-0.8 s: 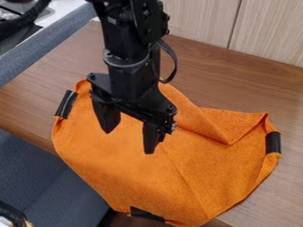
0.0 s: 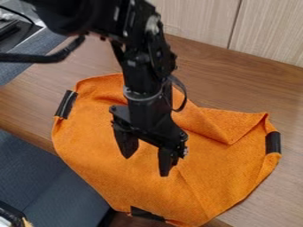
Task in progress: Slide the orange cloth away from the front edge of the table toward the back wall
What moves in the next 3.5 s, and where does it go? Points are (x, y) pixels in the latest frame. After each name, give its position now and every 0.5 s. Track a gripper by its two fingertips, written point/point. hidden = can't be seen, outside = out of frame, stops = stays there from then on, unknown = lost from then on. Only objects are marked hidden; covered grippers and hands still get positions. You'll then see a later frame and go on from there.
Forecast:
orange cloth with black tape: (160, 148) (166, 141) (171, 134) (178, 121) (183, 110) stops
black robot gripper: (127, 158)/(164, 176) (140, 145)/(174, 161) (152, 132)/(184, 146) (164, 116)/(195, 129) (171, 106)/(201, 117) (169, 100)/(201, 111) (161, 77)/(198, 86) (160, 71)/(196, 81)

